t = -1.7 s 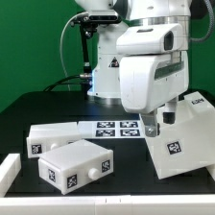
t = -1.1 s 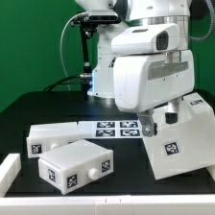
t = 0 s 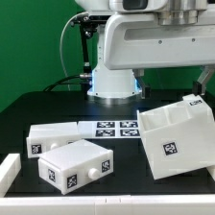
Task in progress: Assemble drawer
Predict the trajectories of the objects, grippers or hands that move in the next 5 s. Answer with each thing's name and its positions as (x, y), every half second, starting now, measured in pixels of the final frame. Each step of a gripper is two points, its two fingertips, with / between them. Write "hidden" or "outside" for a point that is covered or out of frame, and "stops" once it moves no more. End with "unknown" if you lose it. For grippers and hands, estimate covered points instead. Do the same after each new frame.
gripper: (150, 97)/(193, 94) (153, 96)/(197, 98) (176, 106)/(207, 109) (178, 109)/(204, 111) (158, 122)/(175, 125) (155, 124)/(168, 128) (162, 127)/(171, 134) (163, 128)/(169, 135) (180, 130)/(185, 139) (180, 132)/(185, 140) (182, 136)/(182, 136)

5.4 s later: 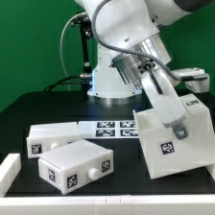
white drawer housing: (176, 135) (171, 132) (148, 125) (156, 128) (160, 130) (162, 130) (172, 132) (176, 133) (181, 135) (188, 138) (194, 140)
gripper: (182, 136)/(182, 136) (175, 123)/(175, 123) (146, 113)/(146, 113) (141, 117)/(141, 118) (159, 124)/(159, 125) (163, 125)/(163, 125) (177, 131)/(177, 131) (176, 131)/(177, 131) (186, 135)/(187, 135) (200, 136)/(201, 137) (198, 134)/(202, 140)

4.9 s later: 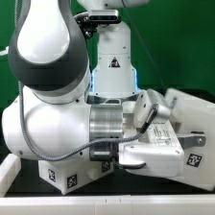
white drawer housing: (194, 140) (194, 140) (194, 140) (189, 143) (189, 146) (187, 146) (179, 149) (176, 150) stops
gripper: (200, 136)/(201, 138) (194, 130)/(204, 146) (189, 137)/(198, 156) (182, 152)/(190, 171) (171, 146)/(179, 160) (169, 145)/(177, 157) (152, 153)/(159, 166) (128, 151)/(133, 160) (137, 105)/(146, 103) (161, 101)/(175, 95) (169, 97)/(197, 90)

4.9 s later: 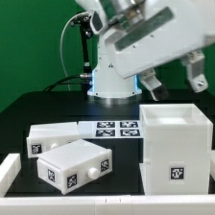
white drawer housing: (176, 150) (176, 150) (176, 150) (176, 150) (176, 150) (176, 150) (176, 150) (187, 152) (192, 157) (193, 158) (194, 158)
gripper: (167, 98)/(197, 90) (160, 102)/(196, 94) (137, 106)/(177, 98) (127, 110)/(169, 100) (124, 114)/(165, 105) (124, 126)/(164, 119) (133, 125)/(156, 122) (153, 125)/(155, 124) (158, 130)/(160, 130) (161, 131)/(164, 131) (154, 132)/(170, 130)

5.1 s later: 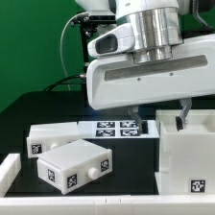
gripper: (147, 132)/(175, 128) (91, 108)/(135, 101) (91, 120)/(134, 114) (83, 136)/(124, 128) (76, 143)/(115, 134) (75, 143)/(114, 134) (73, 155)/(110, 145) (72, 159)/(108, 149) (77, 160)/(115, 149) (56, 157)/(97, 149) (23, 155)/(65, 153)

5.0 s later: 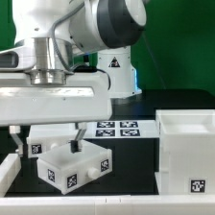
gripper: (23, 155)/(65, 153) (50, 145)/(95, 138) (57, 144)/(101, 138) (68, 137)/(101, 131) (78, 136)/(100, 133) (97, 134)/(96, 137) (99, 131)/(94, 139) (106, 135)/(101, 145) (104, 132)/(96, 145) (109, 132)/(90, 149) (110, 129)/(89, 148)

